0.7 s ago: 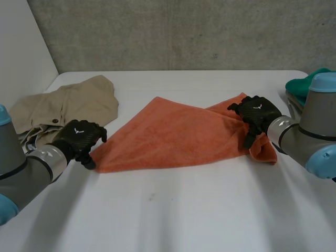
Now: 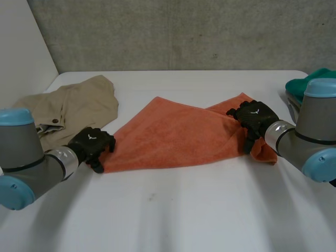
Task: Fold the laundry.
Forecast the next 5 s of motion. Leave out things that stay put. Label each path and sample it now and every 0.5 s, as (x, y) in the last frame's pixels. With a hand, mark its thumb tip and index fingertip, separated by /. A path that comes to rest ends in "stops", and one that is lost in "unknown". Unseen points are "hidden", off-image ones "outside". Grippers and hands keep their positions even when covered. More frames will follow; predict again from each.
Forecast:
orange towel: (184, 135) (184, 110) (185, 85) (164, 101) (143, 112) (138, 106) (167, 124) (203, 130) (186, 65) (189, 85) (195, 127)
left robot hand: (100, 171)/(111, 151) (86, 102)/(94, 88) (71, 34)/(78, 25) (84, 43)/(85, 35) (96, 47)/(95, 37) (91, 23)/(88, 12) (95, 69)/(94, 59) (104, 101)/(105, 94) (88, 32)/(87, 25) (81, 82)/(81, 75) (74, 137)/(77, 130)
right robot hand: (246, 152)/(227, 113) (259, 98)/(245, 71) (271, 43)/(263, 28) (228, 58)/(220, 26) (208, 135)/(197, 91) (221, 152)/(216, 129) (253, 137)/(248, 127) (288, 108)/(277, 96) (280, 59)/(272, 45) (275, 111)/(270, 94) (294, 158)/(286, 142)

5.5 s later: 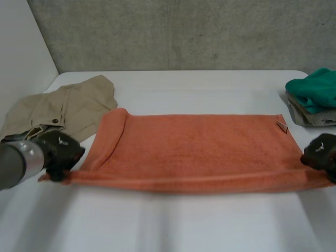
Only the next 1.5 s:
orange towel: (195, 154) (189, 34) (176, 71) (192, 149)
left robot hand: (59, 178)/(67, 171) outside (68, 56)/(67, 48) (64, 181)/(72, 172)
right robot hand: (331, 178)/(315, 168) outside (303, 68)/(297, 55) (334, 176)/(326, 167)

